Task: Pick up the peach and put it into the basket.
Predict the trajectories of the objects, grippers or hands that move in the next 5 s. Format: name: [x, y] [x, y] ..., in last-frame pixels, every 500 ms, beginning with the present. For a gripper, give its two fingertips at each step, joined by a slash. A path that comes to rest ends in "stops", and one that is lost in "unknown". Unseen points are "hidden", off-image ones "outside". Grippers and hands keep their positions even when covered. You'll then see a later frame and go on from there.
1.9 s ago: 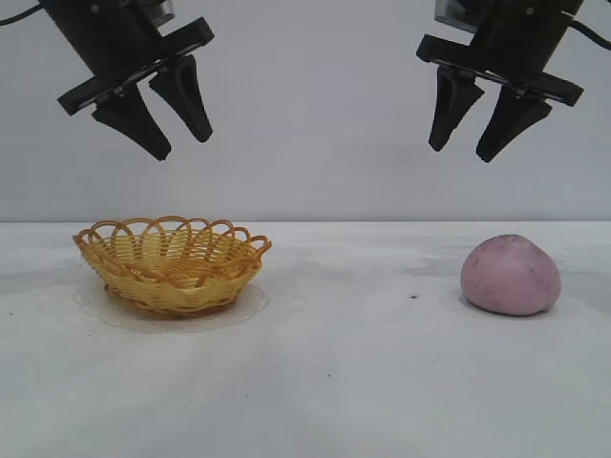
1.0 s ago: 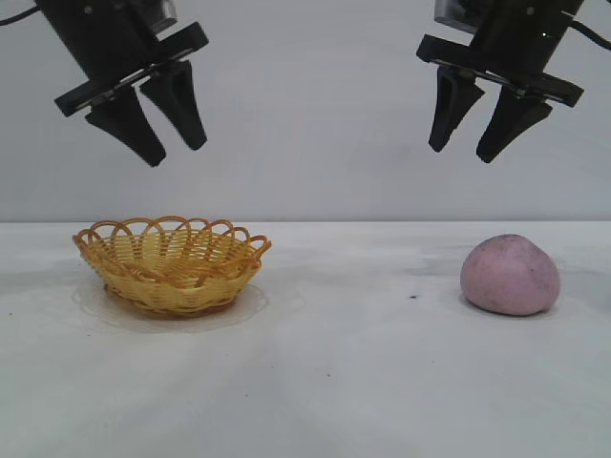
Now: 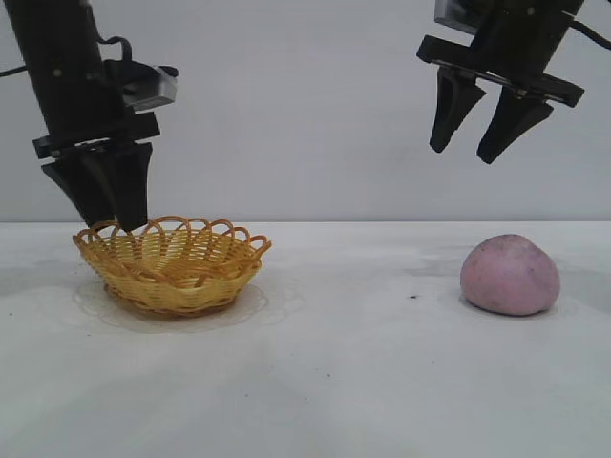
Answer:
yellow wicker basket: [172, 265] [169, 257] [209, 202] [247, 211] [299, 250] [300, 256] [299, 261] [299, 266] stops
left gripper: [103, 229]/[134, 229] [105, 237]/[120, 239] [116, 185]/[134, 179] [139, 220]/[151, 200] [192, 270]/[202, 248] [197, 286]/[206, 264] [171, 263]/[209, 232] [143, 236]/[214, 194] outside outside outside

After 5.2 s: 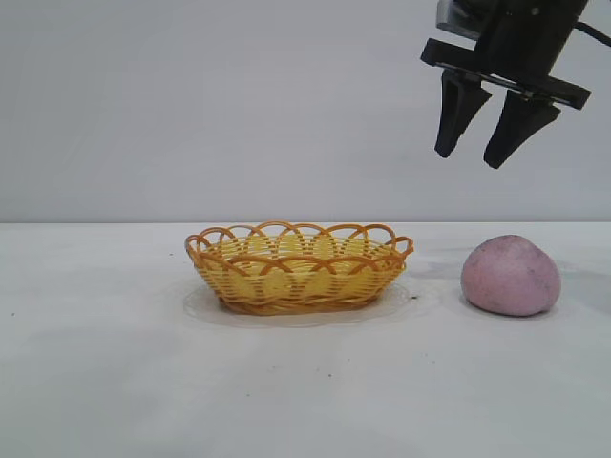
pink peach: [511, 276] [511, 276] [511, 276] [511, 276] [511, 276] [511, 277] [506, 243] [422, 179] [333, 189] [302, 240] [297, 256]
right gripper: [442, 156]/[492, 167] [444, 158]/[494, 171] [447, 159]/[498, 172] [468, 158]/[515, 168] [490, 156]/[531, 165] [483, 222]/[521, 222] [492, 227]/[517, 221] [419, 159]/[440, 153] [330, 169]/[353, 164] [291, 201]/[328, 202] [347, 164]/[394, 166]

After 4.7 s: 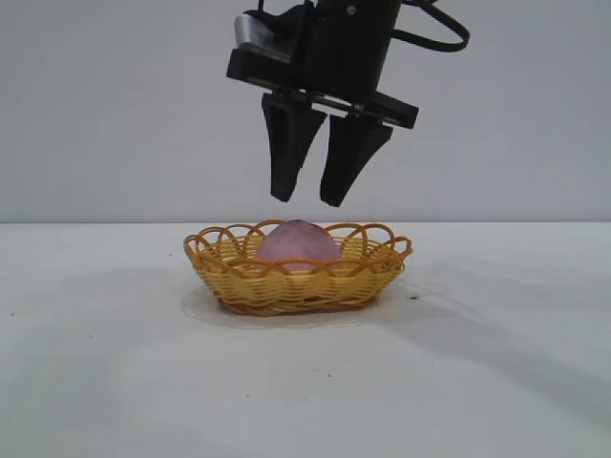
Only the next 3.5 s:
right gripper: [281, 200]/[331, 205] [408, 148]/[454, 149] [552, 138]/[597, 138] [596, 90]/[609, 90] outside outside outside outside

